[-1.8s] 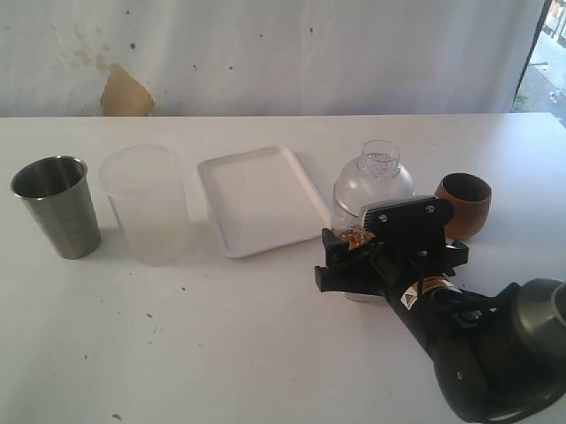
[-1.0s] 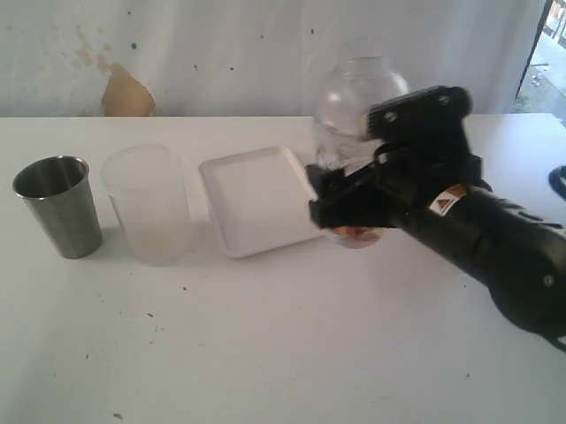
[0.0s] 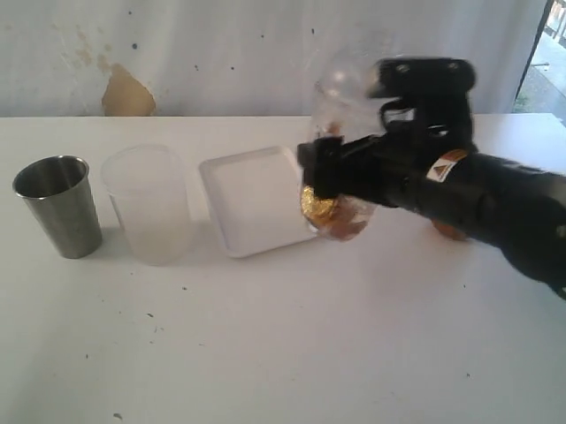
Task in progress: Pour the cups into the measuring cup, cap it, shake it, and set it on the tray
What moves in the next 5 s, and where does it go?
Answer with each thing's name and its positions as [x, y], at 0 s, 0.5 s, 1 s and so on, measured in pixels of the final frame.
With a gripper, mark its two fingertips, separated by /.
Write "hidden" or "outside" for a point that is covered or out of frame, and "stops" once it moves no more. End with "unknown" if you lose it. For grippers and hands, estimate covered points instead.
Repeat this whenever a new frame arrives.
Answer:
clear plastic shaker: [356, 134] [329, 127] [348, 99] [299, 132] [250, 165] [240, 134] [256, 122] [267, 122] [259, 121] [251, 121] [239, 120]
robot's right gripper: [300, 156]/[370, 148] [293, 161]/[362, 134] [289, 128]/[362, 111] [243, 194]/[309, 155] [229, 196]/[279, 155] [220, 163]/[269, 127] [248, 159]/[284, 108] [263, 156]/[284, 96] [253, 158]/[260, 93] [264, 152]/[261, 89] [268, 145]/[261, 82]

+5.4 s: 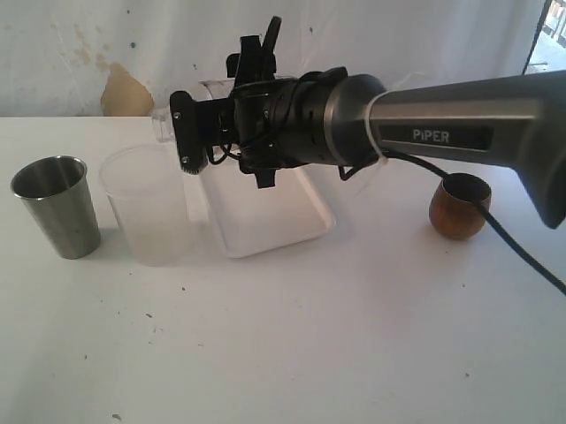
clear plastic shaker: [234, 116] [237, 107] [227, 106] [229, 102] [233, 100] [236, 98] [239, 96] [226, 100] [212, 104] [214, 102] [217, 101]
robot's right gripper: [255, 142]/[247, 77] [260, 132]/[239, 71] [250, 131]/[224, 70] [251, 124]/[223, 65] [252, 122]/[223, 62] [258, 119]/[228, 60] [260, 117]/[227, 60] [253, 120]/[221, 62] [235, 127]/[203, 69] [239, 124]/[201, 69] [244, 120]/[203, 67]

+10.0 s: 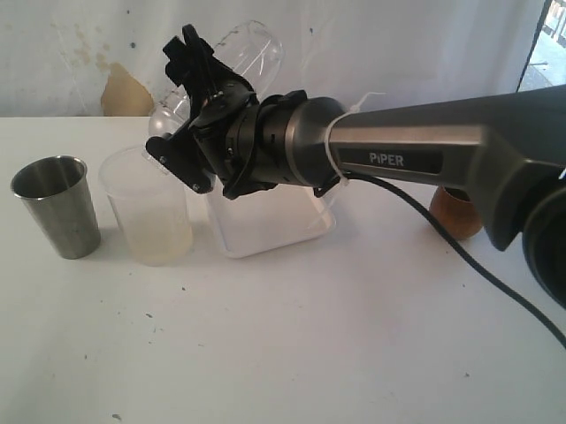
clear plastic shaker: [214, 94] [205, 96] [203, 97] [206, 96] [208, 95] [245, 45] [258, 81] [270, 95] [247, 93] [251, 134] [256, 159]
robot's right gripper: [243, 110]/[196, 61] [241, 111]/[194, 62] [229, 118]/[185, 66] [235, 115]/[191, 62] [236, 114]/[191, 62] [201, 101]/[236, 43] [237, 109]/[297, 96] [214, 136]/[264, 108] [209, 103]/[257, 89] [222, 166]/[261, 133] [232, 185]/[270, 154]

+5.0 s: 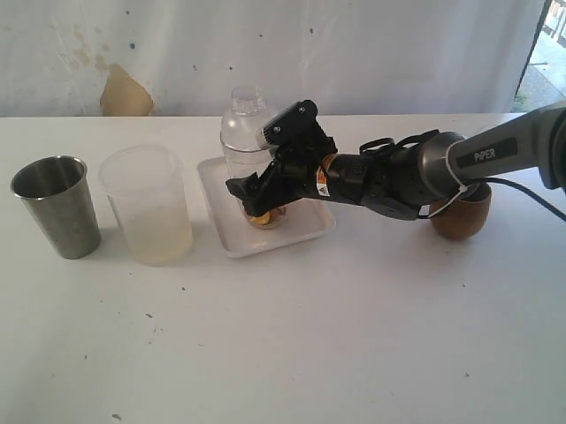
robot's right gripper: [232, 185]/[270, 154] [229, 184]/[273, 151] [224, 157]/[270, 123] [221, 93]/[275, 57] outside outside outside outside outside outside outside

